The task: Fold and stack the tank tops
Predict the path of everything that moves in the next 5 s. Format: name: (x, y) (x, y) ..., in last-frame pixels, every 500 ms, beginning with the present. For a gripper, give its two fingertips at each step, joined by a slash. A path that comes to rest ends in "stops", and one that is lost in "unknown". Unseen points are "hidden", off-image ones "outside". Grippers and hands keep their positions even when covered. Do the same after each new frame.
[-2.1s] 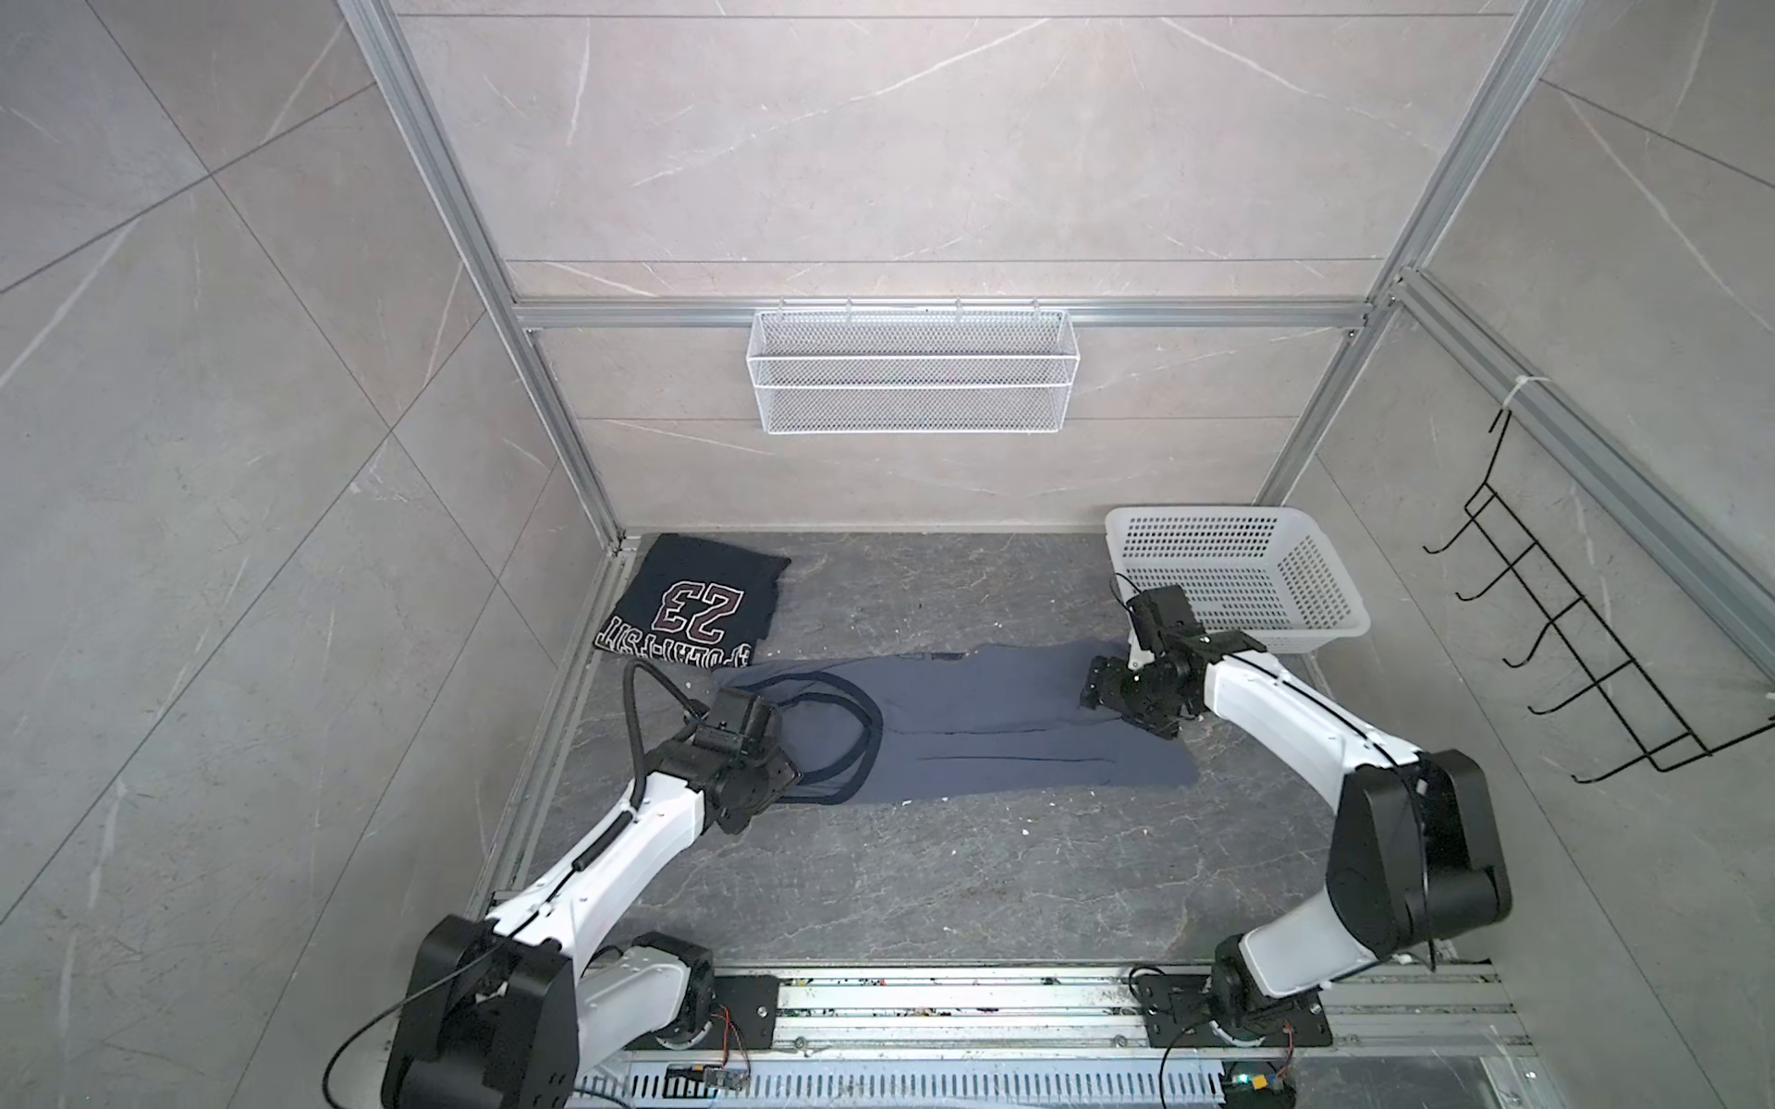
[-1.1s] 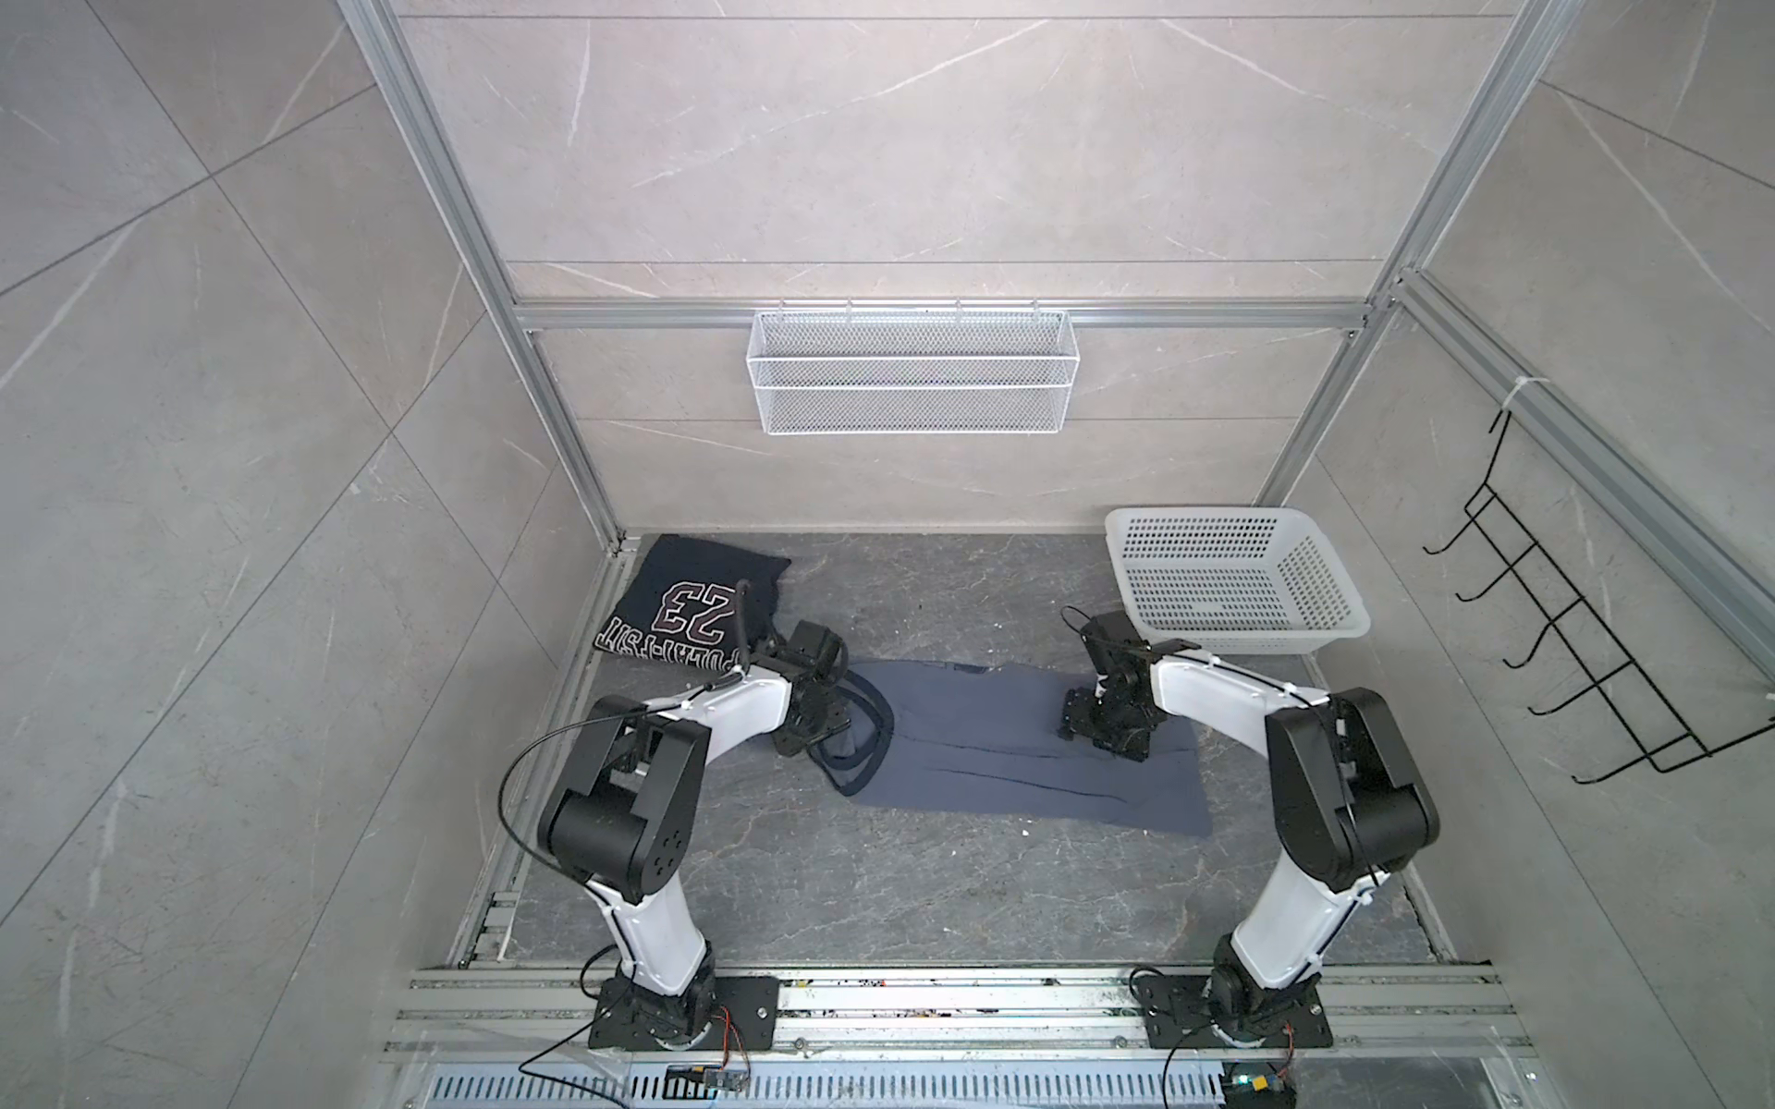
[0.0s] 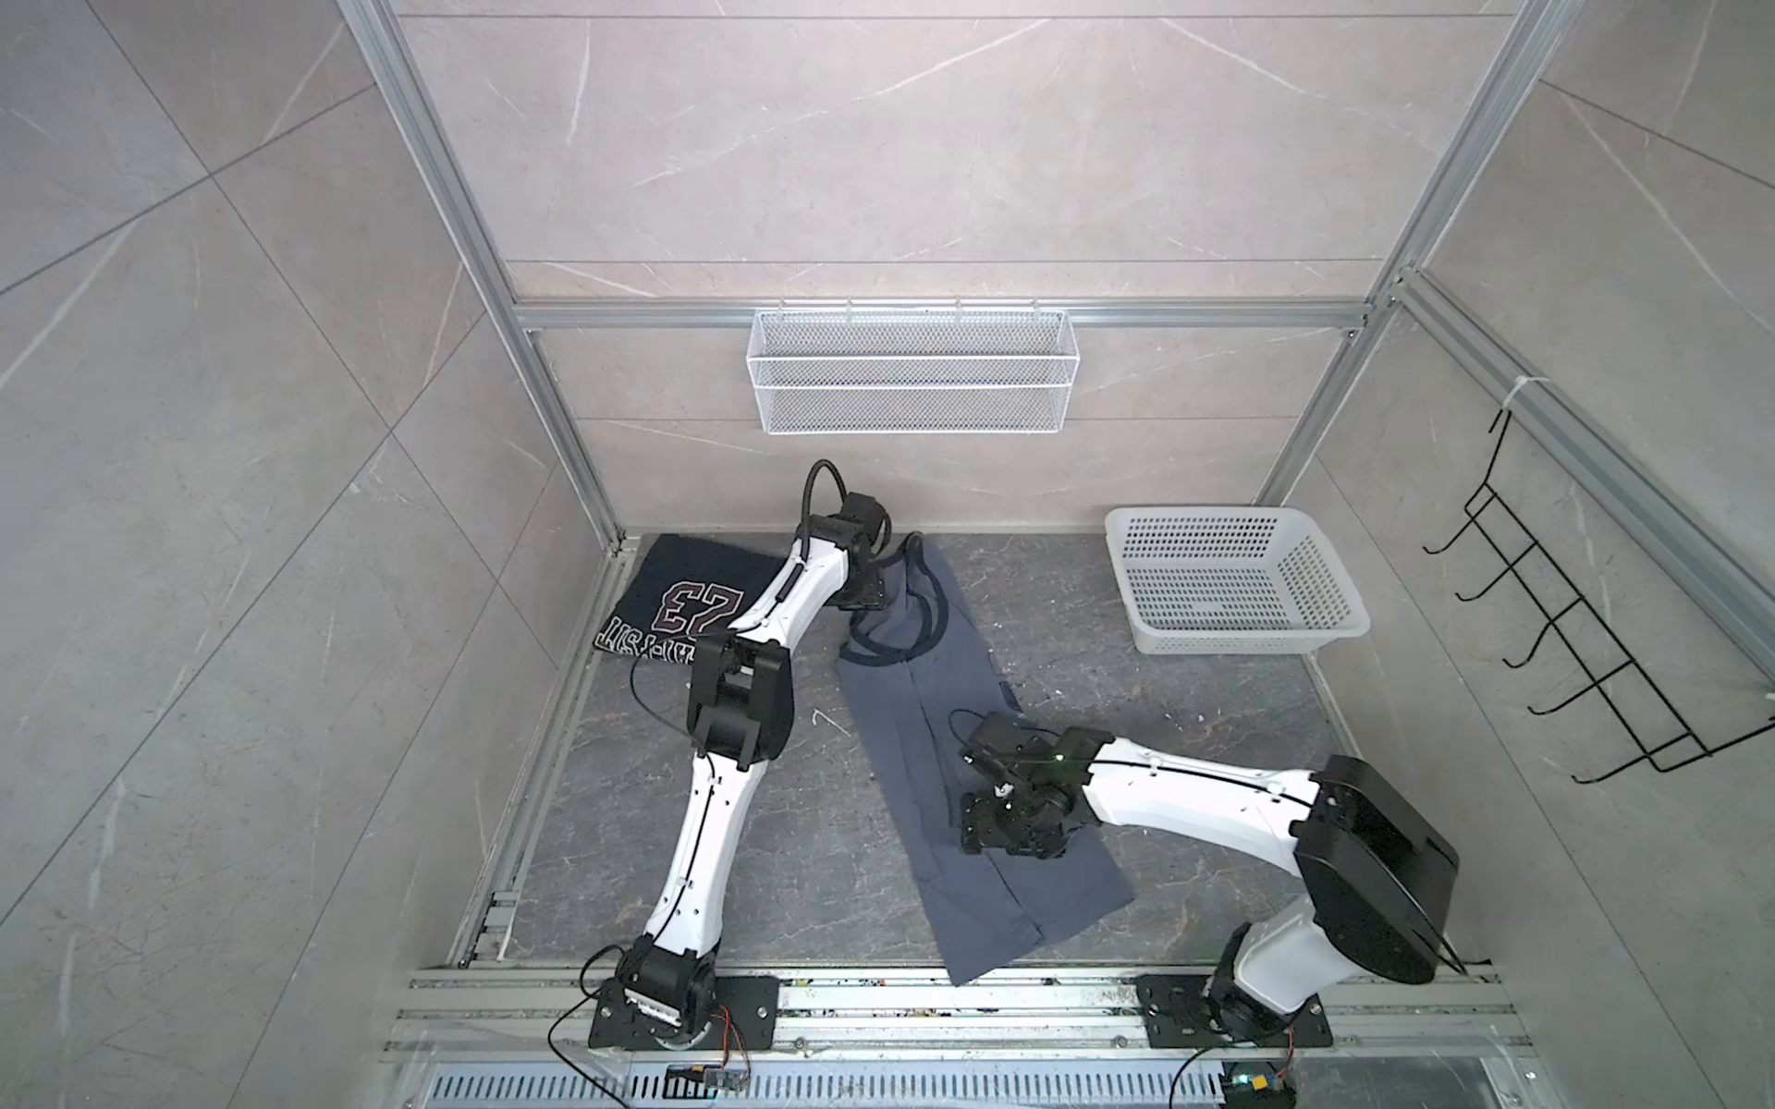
blue-grey tank top: (965, 776) (965, 776) (945, 786) (936, 790) (935, 790) (935, 790) (957, 807) (957, 807) (962, 809) (954, 807) (913, 793)
robot's left gripper: (825, 606)/(872, 603) (869, 595)/(898, 589) (881, 601)/(908, 595) (891, 595)/(922, 589) (896, 565)/(933, 556) (867, 550)/(904, 539) (854, 573)/(887, 562) (865, 573)/(884, 567) (862, 577)/(878, 571) (859, 574)/(878, 565) (844, 569)/(881, 552)
robot's right gripper: (963, 845)/(1017, 847) (995, 806)/(1045, 809) (968, 862)/(1017, 853) (935, 883)/(981, 870) (883, 850)/(914, 844) (909, 861)/(911, 861) (944, 877)/(945, 877) (947, 880)/(949, 880) (958, 887)/(960, 887) (938, 884)/(940, 884) (889, 868)/(893, 867)

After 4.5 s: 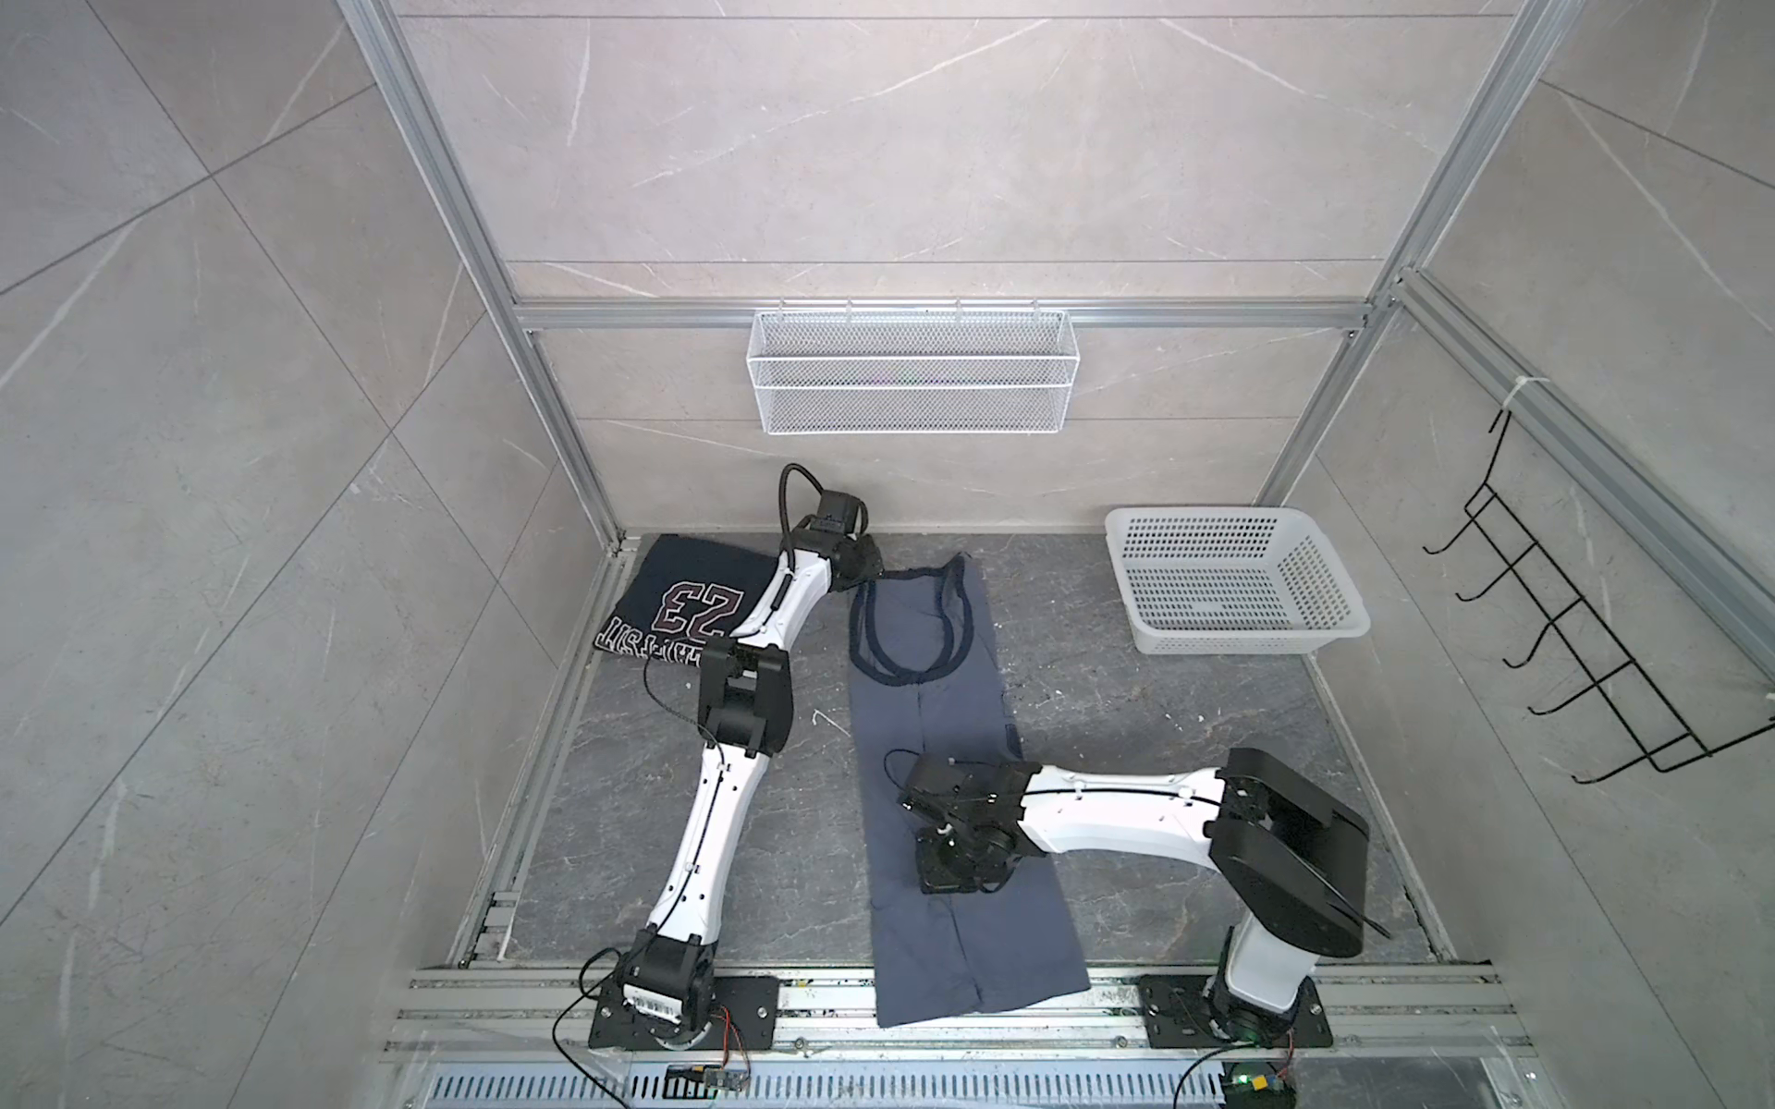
blue-grey tank top: (954, 807) (913, 793) (913, 793) (913, 793) (913, 793) (913, 793) (913, 791) (911, 744) (910, 694) (910, 676) (910, 668)
robot's left gripper: (859, 574)/(878, 565) (844, 569)/(880, 552) (811, 561)/(864, 537) (776, 830)/(829, 808) (771, 964)/(818, 942) (791, 996)/(835, 975) (835, 985)/(845, 980) (877, 859)/(880, 857) (860, 717)/(862, 716) (856, 674)/(858, 672) (849, 668)/(866, 652)
robot's right gripper: (939, 884)/(940, 884) (889, 868)/(893, 867) (886, 837)/(935, 829) (1017, 890)/(1054, 889) (1016, 947)/(1047, 952) (1006, 965)/(1028, 969) (1011, 969)/(1019, 970) (1004, 855)/(1005, 856) (977, 693)/(978, 693) (976, 669)/(977, 669) (966, 654)/(988, 660)

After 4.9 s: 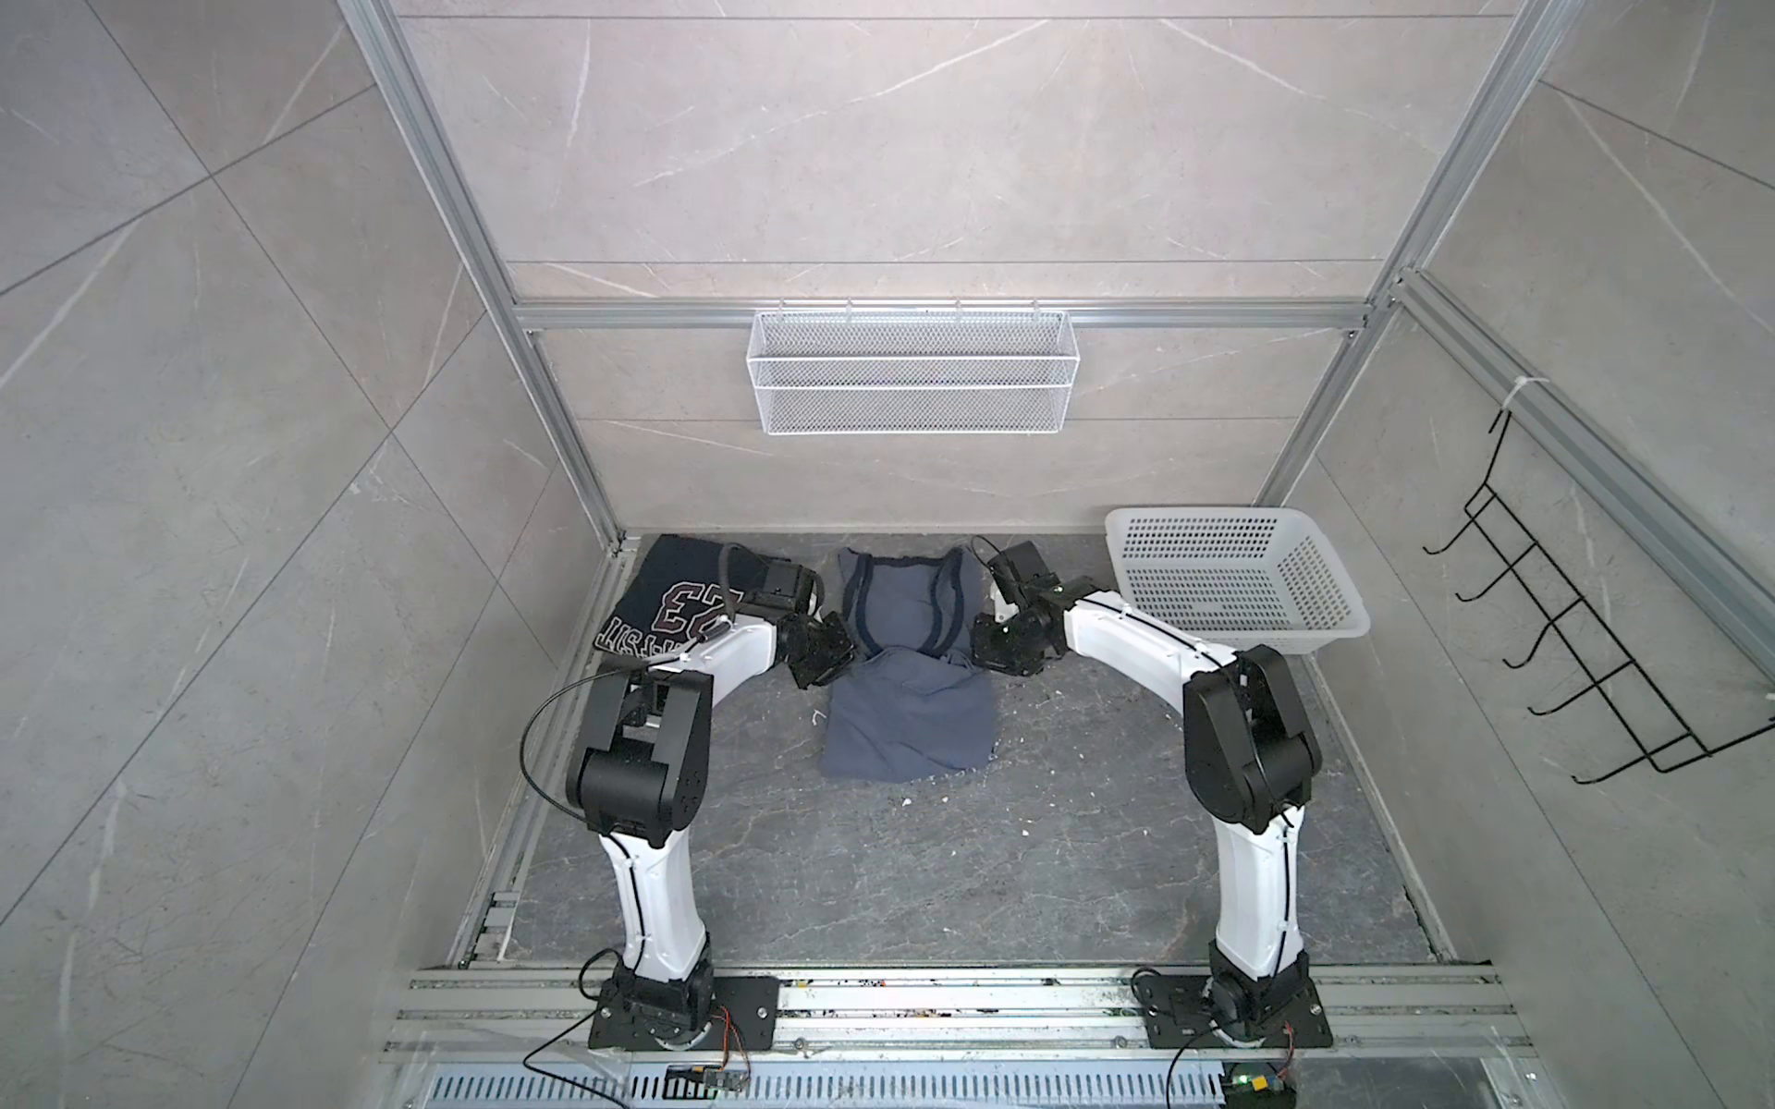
robot's left gripper: (854, 667)/(865, 658) (824, 666)/(863, 638) (807, 787)/(849, 763) (822, 782)/(848, 767) stops
robot's right gripper: (974, 661)/(983, 663) (978, 672)/(1015, 680) (957, 756)/(991, 761) (958, 750)/(967, 752) (955, 725)/(981, 728) (970, 759)/(1000, 755) (968, 767)/(999, 758) (954, 737)/(978, 729) (951, 752)/(981, 743) (968, 750)/(977, 748) (988, 784)/(994, 783)

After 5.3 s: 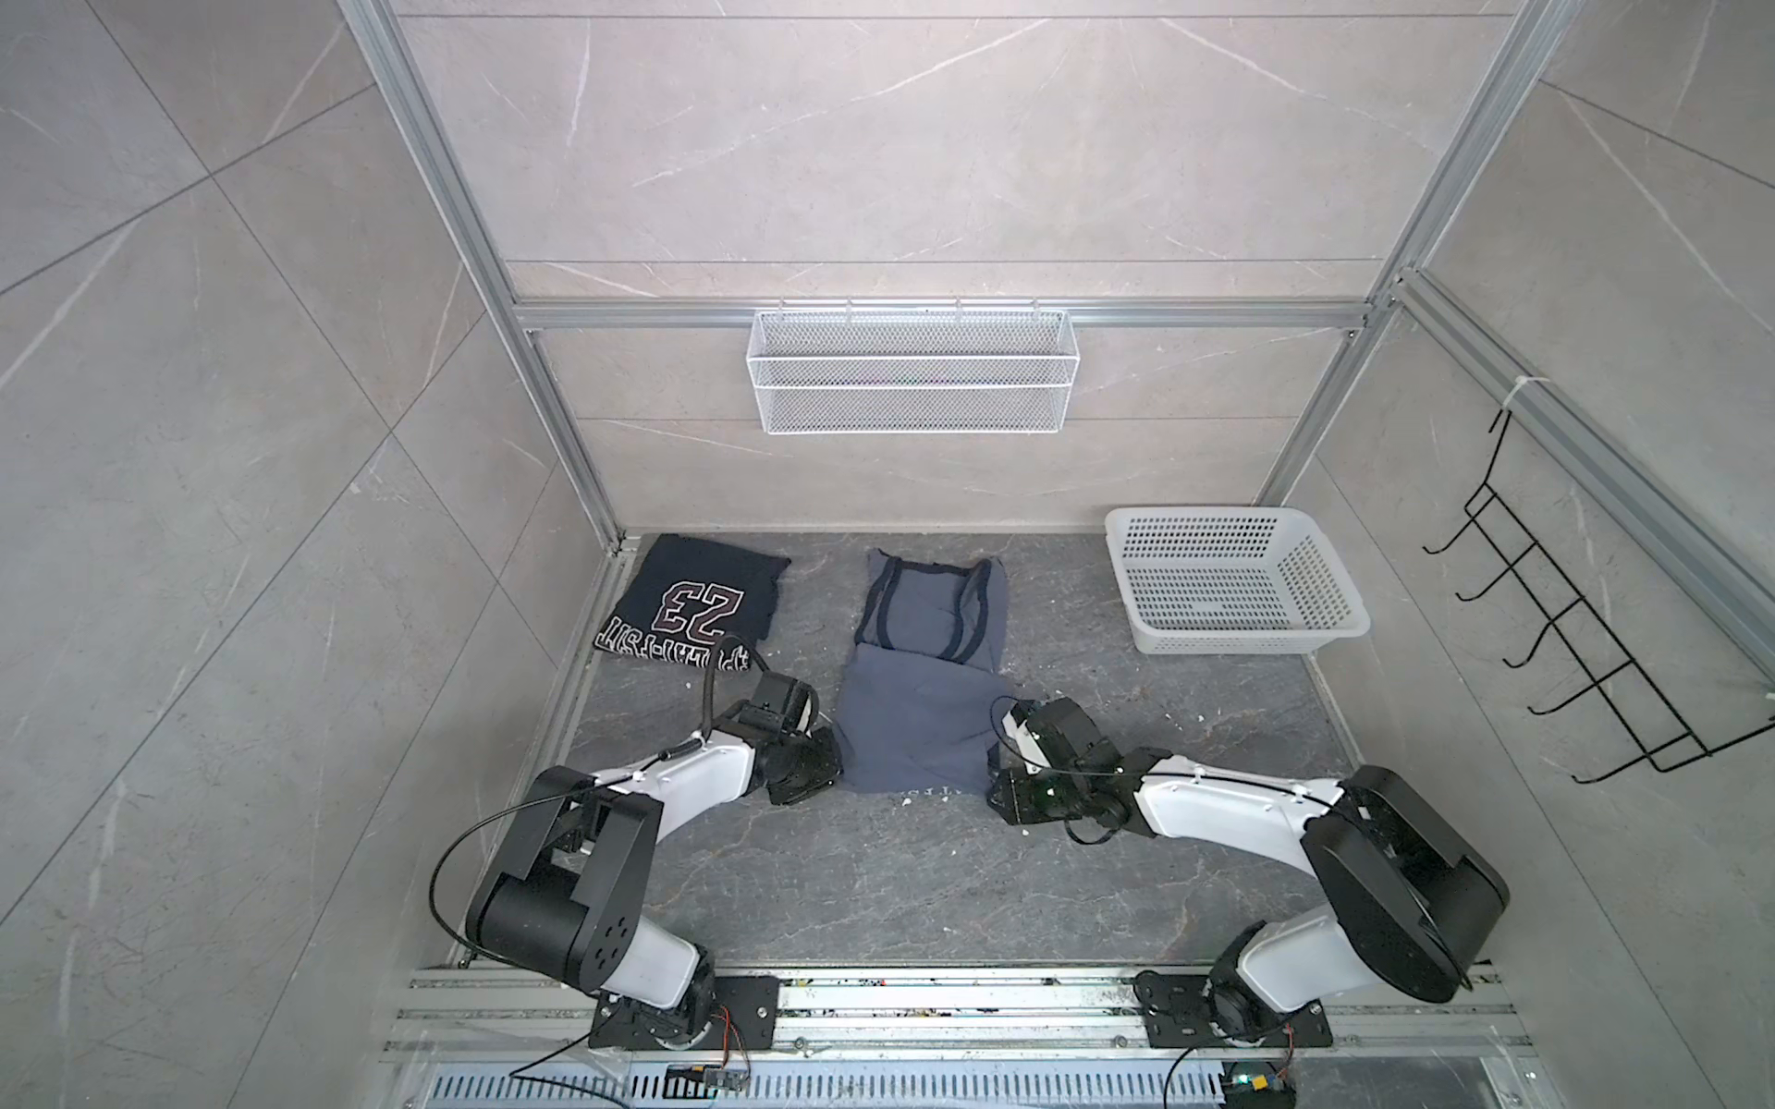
blue-grey tank top: (926, 676) (927, 677) (928, 681) (929, 685) (925, 688) (921, 690) (924, 696) (926, 672) (907, 656) (902, 641) (905, 635)
robot's left gripper: (836, 779)/(842, 776) (836, 780)/(843, 776) (839, 780)/(842, 778) (849, 786)/(852, 785) (843, 796)/(845, 795) (844, 801)/(846, 800) (845, 786)/(847, 785) (860, 660)/(863, 659) (848, 599)/(849, 598) (857, 570)/(859, 569) (842, 567)/(875, 540)
robot's right gripper: (987, 800)/(1011, 798) (961, 766)/(982, 764) (984, 785)/(985, 785) (993, 788)/(997, 788) (992, 813)/(1019, 814) (978, 806)/(995, 810) (1002, 788)/(1003, 788) (994, 657)/(995, 658) (968, 621)/(969, 621) (968, 591)/(969, 591) (965, 570)/(997, 583)

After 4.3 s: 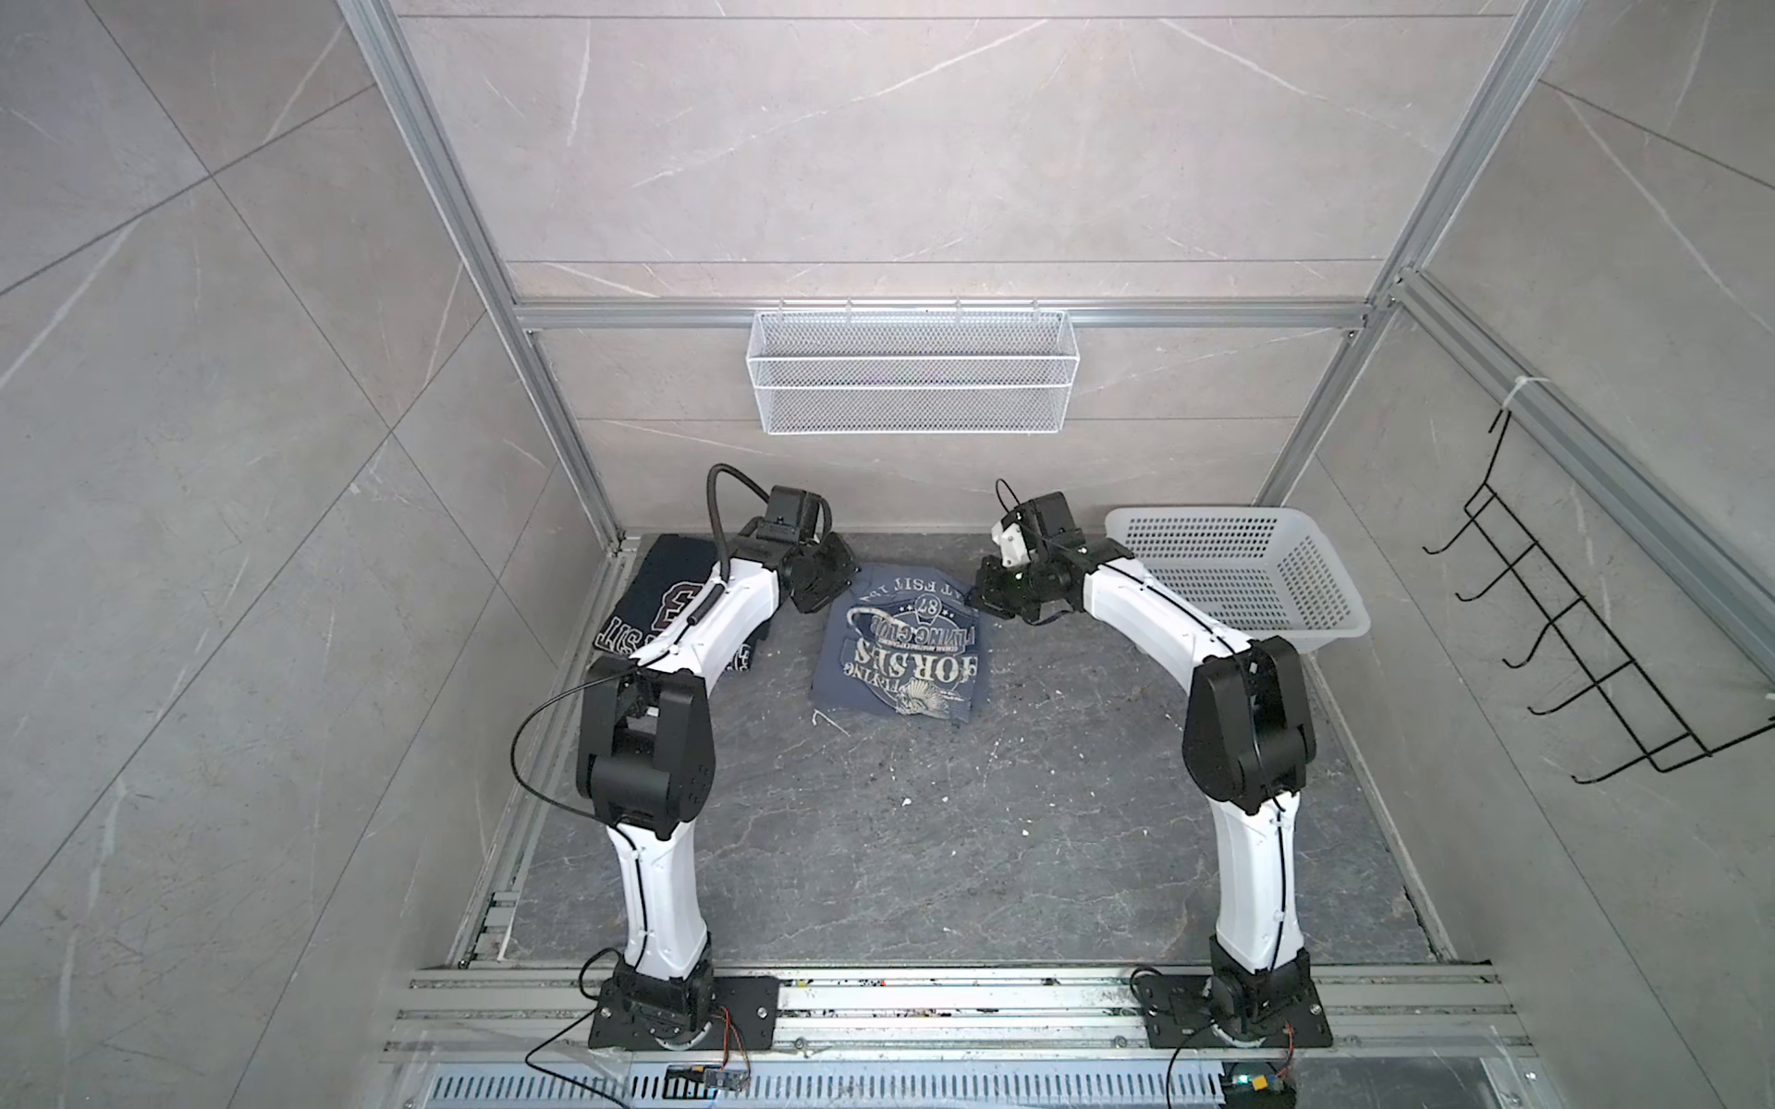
blue-grey tank top: (901, 643) (904, 637) (906, 631) (907, 629) (907, 629) (907, 627) (888, 617) (865, 605) (842, 593) (785, 582) (720, 571)
robot's left gripper: (852, 580)/(854, 579) (854, 569)/(877, 547) (828, 599)/(870, 575) (841, 582)/(876, 564) (843, 585)/(865, 571) (830, 589)/(862, 566) (821, 617)/(859, 587) (846, 625)/(865, 610) (831, 588)/(832, 587) (704, 523)/(706, 522) (655, 535)/(657, 534)
robot's right gripper: (966, 601)/(967, 601) (960, 569)/(982, 579) (964, 610)/(1015, 626) (949, 599)/(992, 612) (953, 592)/(983, 601) (955, 589)/(991, 601) (954, 608)/(998, 627) (933, 618)/(963, 633) (897, 612)/(901, 614) (780, 583)/(782, 585) (748, 587)/(751, 589)

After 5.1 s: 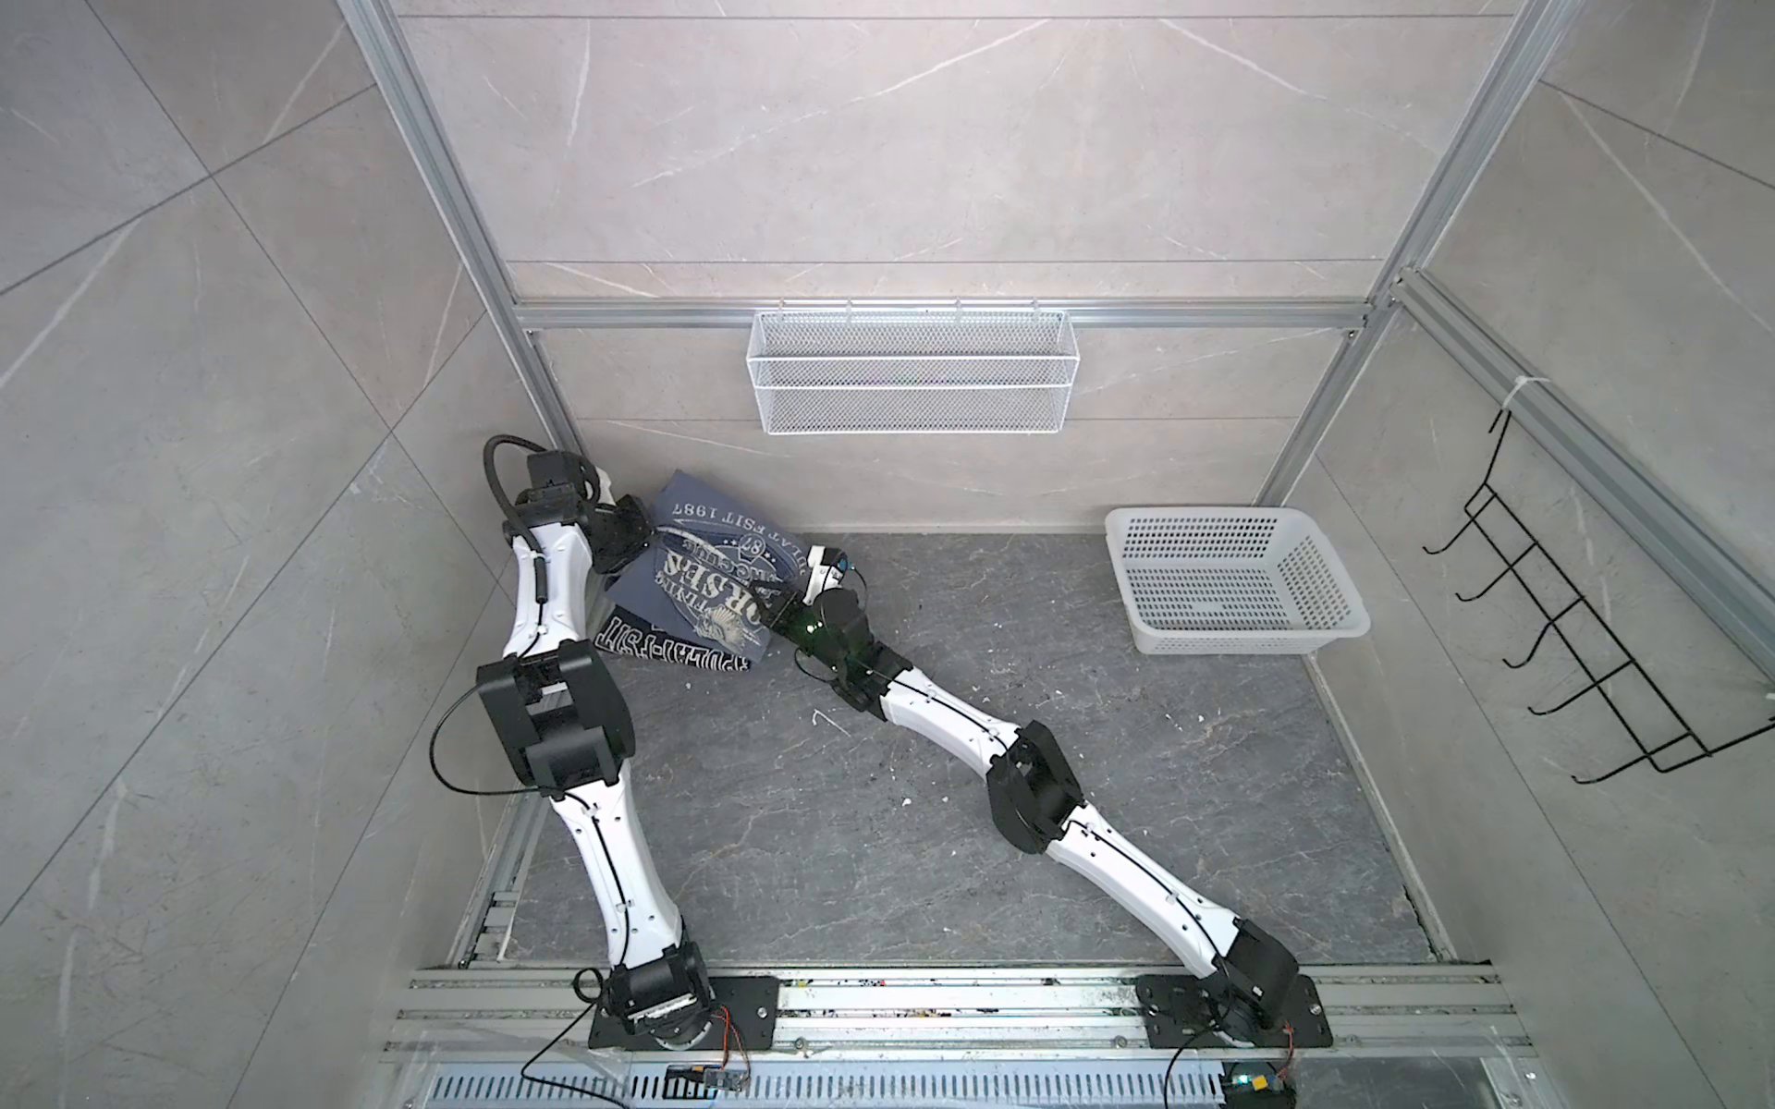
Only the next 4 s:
robot's left gripper: (654, 536)/(656, 535) (648, 561)/(656, 555) (594, 587)/(642, 549) (573, 643)/(634, 594) (645, 750)/(714, 723) (677, 713)/(746, 708) (667, 701)/(732, 691) stops
robot's right gripper: (750, 584)/(753, 585) (765, 591)/(798, 611) (876, 581)/(920, 596) (1042, 623)/(1112, 621) (1123, 695)/(1194, 700) (1128, 689)/(1198, 696) (1121, 681)/(1188, 685) stops

